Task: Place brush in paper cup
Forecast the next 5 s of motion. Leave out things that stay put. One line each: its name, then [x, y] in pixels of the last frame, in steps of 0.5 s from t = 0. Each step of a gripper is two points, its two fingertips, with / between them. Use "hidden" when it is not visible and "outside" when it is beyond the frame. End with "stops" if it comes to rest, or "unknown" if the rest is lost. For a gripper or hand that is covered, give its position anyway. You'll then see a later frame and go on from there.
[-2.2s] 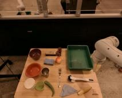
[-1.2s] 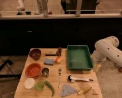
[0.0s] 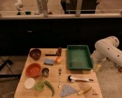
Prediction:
robot's right gripper: [93, 70]/[89, 57] [91, 71]/[89, 57] [86, 77]/[86, 63] [83, 81]/[81, 66] [82, 81]/[81, 67] [80, 84]/[81, 70] [81, 84]/[82, 71] [82, 83]/[82, 71] [84, 84]/[85, 72] [84, 81]/[84, 75] [84, 79]/[84, 78]

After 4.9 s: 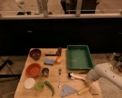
white dish brush with black bristles: [80, 78] [76, 78] [75, 79] [72, 79] [65, 80] [62, 81] [61, 80] [55, 80] [47, 80] [40, 80] [37, 80]
robot's right gripper: [84, 79]/[84, 78] [80, 77]/[80, 77] [79, 77]/[79, 76] [79, 77]/[79, 76] [73, 79]/[73, 78] [68, 79]/[68, 78] [68, 79]/[68, 78] [61, 78]/[61, 77] [52, 78]/[51, 77] [48, 78]/[47, 77] [45, 78]/[45, 77]

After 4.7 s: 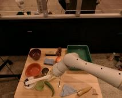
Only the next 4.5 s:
white dish brush with black bristles: [38, 80] [36, 80] [36, 80] [28, 81] [26, 82] [26, 82] [26, 82] stops
robot's right gripper: [46, 78]/[46, 77] [45, 78]/[45, 77] [45, 78]/[44, 77] [36, 79]/[36, 78] [34, 80]/[33, 79] [34, 81]/[34, 80] [34, 80]/[34, 80] [35, 80]/[34, 80] [35, 81]/[34, 79] [37, 84]/[33, 76]

